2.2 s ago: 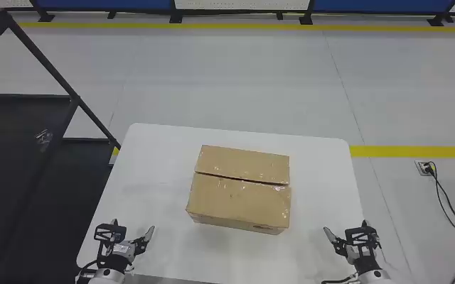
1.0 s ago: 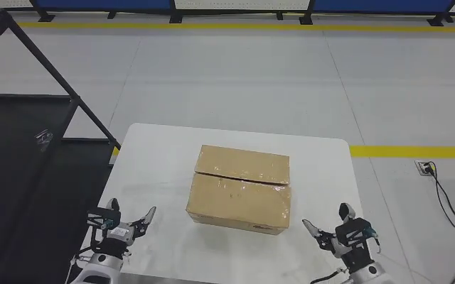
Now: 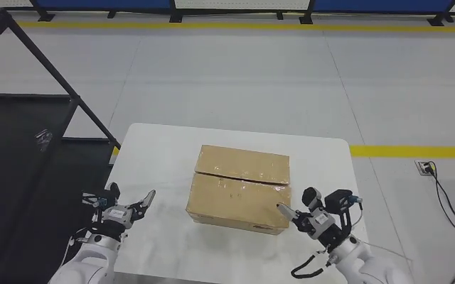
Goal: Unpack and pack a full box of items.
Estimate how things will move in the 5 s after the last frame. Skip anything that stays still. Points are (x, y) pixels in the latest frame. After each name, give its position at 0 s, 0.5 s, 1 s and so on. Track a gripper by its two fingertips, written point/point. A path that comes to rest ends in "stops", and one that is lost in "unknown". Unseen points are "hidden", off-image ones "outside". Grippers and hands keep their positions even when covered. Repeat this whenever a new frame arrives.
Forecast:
robot's left gripper: (111, 185)/(156, 192) (117, 186)/(160, 195) (116, 183)/(156, 187) (119, 184)/(158, 190) (121, 185)/(161, 191) (123, 185)/(162, 193) (144, 197)/(182, 220) (153, 200)/(189, 226) (152, 200)/(188, 225) (156, 202)/(192, 227) (157, 201)/(193, 227)
robot's right gripper: (276, 207)/(307, 191) (281, 199)/(308, 186) (297, 196)/(301, 189) (290, 187)/(292, 186) (300, 198)/(286, 193) (292, 240)/(276, 219) (274, 265)/(271, 235) (283, 218)/(272, 207) (278, 196)/(272, 200) (267, 176)/(266, 192) (264, 148)/(263, 169)

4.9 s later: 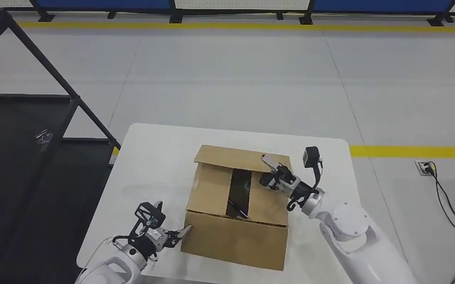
round silver metal part: (252, 187) (252, 187) (252, 187) (252, 187) (251, 189) (249, 192) stops
metal rod with black band: (234, 205) (234, 205) (234, 205) (234, 205) (232, 207) (230, 209) (227, 212) (227, 212) (230, 212) stops
robot's left gripper: (157, 201)/(192, 227) (157, 202)/(192, 227) (162, 200)/(197, 226) (157, 202)/(193, 227) (158, 203)/(194, 229) (162, 203)/(196, 230) (152, 200)/(188, 224) (139, 199)/(176, 214) (154, 198)/(189, 217) (147, 195)/(184, 210) (141, 191)/(180, 203)
robot's right gripper: (264, 155)/(263, 176) (256, 135)/(264, 157) (264, 124)/(266, 151) (270, 104)/(273, 134) (264, 113)/(270, 143) (252, 118)/(261, 147) (247, 116)/(255, 144) (242, 111)/(244, 138) (240, 116)/(244, 141) (222, 157)/(239, 169) (213, 163)/(232, 176)

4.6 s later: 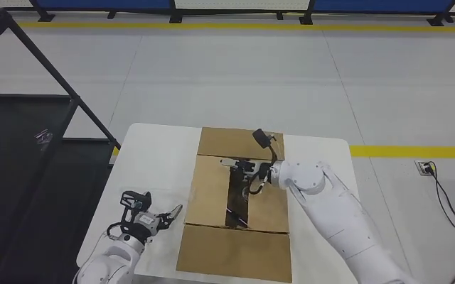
robot's left gripper: (145, 194)/(182, 207) (142, 191)/(180, 204) (155, 194)/(192, 221) (161, 198)/(197, 229) (143, 191)/(182, 210) (126, 200)/(166, 211) (122, 205)/(161, 214) (121, 206)/(160, 213) (113, 199)/(154, 207) (122, 187)/(164, 207) (197, 188)/(232, 223)
robot's right gripper: (221, 160)/(240, 172) (212, 161)/(229, 175) (211, 148)/(222, 166) (193, 145)/(204, 161) (174, 151)/(186, 166) (193, 139)/(197, 157) (206, 136)/(206, 153) (208, 138)/(209, 155) (209, 139)/(210, 155) (228, 148)/(228, 154) (307, 168)/(285, 167)

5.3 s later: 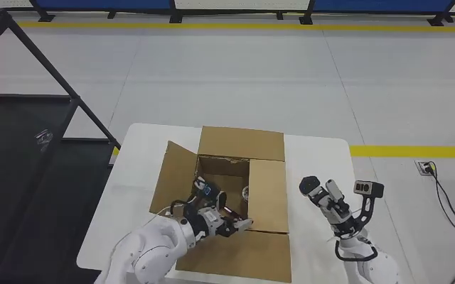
robot's left gripper: (222, 195)/(253, 223) (236, 202)/(266, 220) (246, 202)/(273, 218) (251, 198)/(277, 220) (275, 203)/(304, 240) (292, 203)/(328, 241) (297, 207)/(333, 244) (297, 207)/(333, 244) (304, 210)/(340, 246) (306, 211)/(344, 244) (310, 202)/(348, 237)
robot's right gripper: (332, 183)/(304, 179) (346, 193)/(314, 188) (344, 189)/(313, 185) (346, 185)/(312, 179) (393, 203)/(344, 185) (425, 229)/(370, 201) (436, 251)/(383, 220) (436, 251)/(383, 220) (436, 251)/(383, 220) (436, 251)/(383, 220) (430, 246)/(378, 216)

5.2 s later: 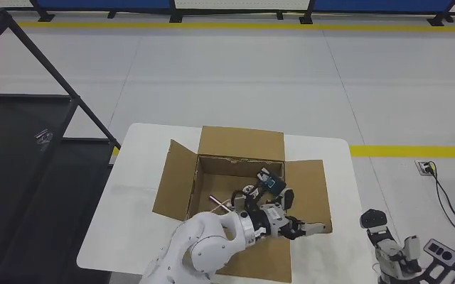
round silver metal part: (250, 194) (250, 194) (250, 194) (250, 194) (250, 194) hidden hidden hidden hidden (246, 187) (300, 188)
robot's left gripper: (289, 193)/(325, 229) (226, 207)/(255, 240) (222, 199)/(247, 225) (139, 195)/(145, 202) (141, 194)/(147, 199) (131, 192)/(131, 192) stops
robot's right gripper: (419, 242)/(370, 210) (370, 218)/(338, 192) (315, 206)/(312, 180) (219, 199)/(258, 174) (213, 200)/(252, 176) (225, 197)/(263, 183) (228, 198)/(265, 188) (230, 199)/(264, 190) (238, 195)/(254, 191) (232, 188)/(248, 182) (292, 181)/(311, 184)

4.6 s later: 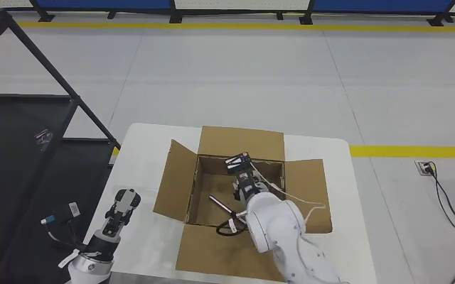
round silver metal part: (246, 187) (314, 189) (323, 193) (333, 197) (340, 200) stops
robot's left gripper: (131, 192)/(131, 192) (131, 192)/(131, 192) (131, 192)/(131, 192) (131, 192)/(131, 192) (131, 192)/(131, 192) (131, 192)/(131, 192) (131, 192)/(131, 192) (130, 192)/(131, 192) (114, 195)/(107, 192) stops
robot's right gripper: (235, 184)/(253, 178) (303, 185)/(321, 189) (329, 193)/(346, 202) (331, 194)/(346, 203) (332, 195)/(348, 205) (326, 193)/(359, 212) (342, 177)/(383, 204) (278, 165)/(327, 169) (217, 204)/(249, 178) (214, 220)/(240, 190) (217, 220)/(243, 193)

